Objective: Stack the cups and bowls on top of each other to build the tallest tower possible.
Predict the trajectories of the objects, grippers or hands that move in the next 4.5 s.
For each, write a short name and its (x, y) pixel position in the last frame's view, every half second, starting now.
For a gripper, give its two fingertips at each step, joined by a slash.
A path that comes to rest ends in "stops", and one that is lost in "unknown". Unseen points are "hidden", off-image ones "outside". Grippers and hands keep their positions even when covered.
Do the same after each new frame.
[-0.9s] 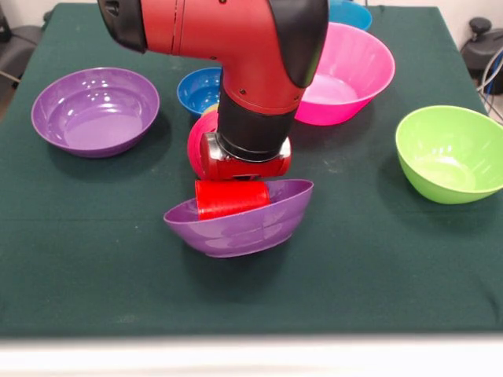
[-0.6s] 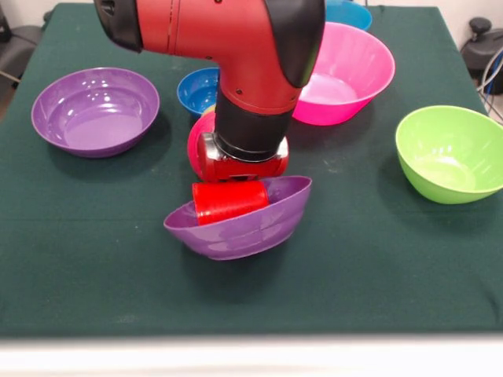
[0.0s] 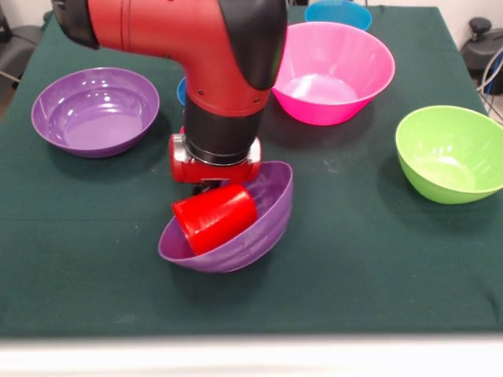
purple bowl: (229, 219) (204, 260) (190, 296) (190, 298) (197, 279) (189, 231) (164, 176) (165, 172) (170, 167) (141, 163)
red cup: (215, 218) (192, 255) (181, 278) (185, 278) (194, 254) (184, 212) (169, 159) (169, 155) (155, 161) (127, 159)
purple bowl: (95, 112) (95, 112) (95, 112) (95, 112) (95, 112) (95, 112) (93, 108) (91, 103) (88, 100) (77, 95)
small pink bowl: hidden (222, 146) (215, 145) (213, 145) (214, 143) (222, 136) (233, 117) (241, 112) (245, 110) (245, 110)
small blue bowl: (214, 94) hidden hidden hidden hidden (214, 94) (216, 78) stops
robot gripper: (201, 221)/(212, 221) (184, 258)/(196, 258) (195, 287)/(206, 288) (205, 288)/(217, 289) (201, 264)/(212, 264) (186, 219)/(198, 219) (175, 153)/(186, 153) (151, 146)/(162, 147) (106, 170)/(119, 172) (46, 200)/(61, 203)

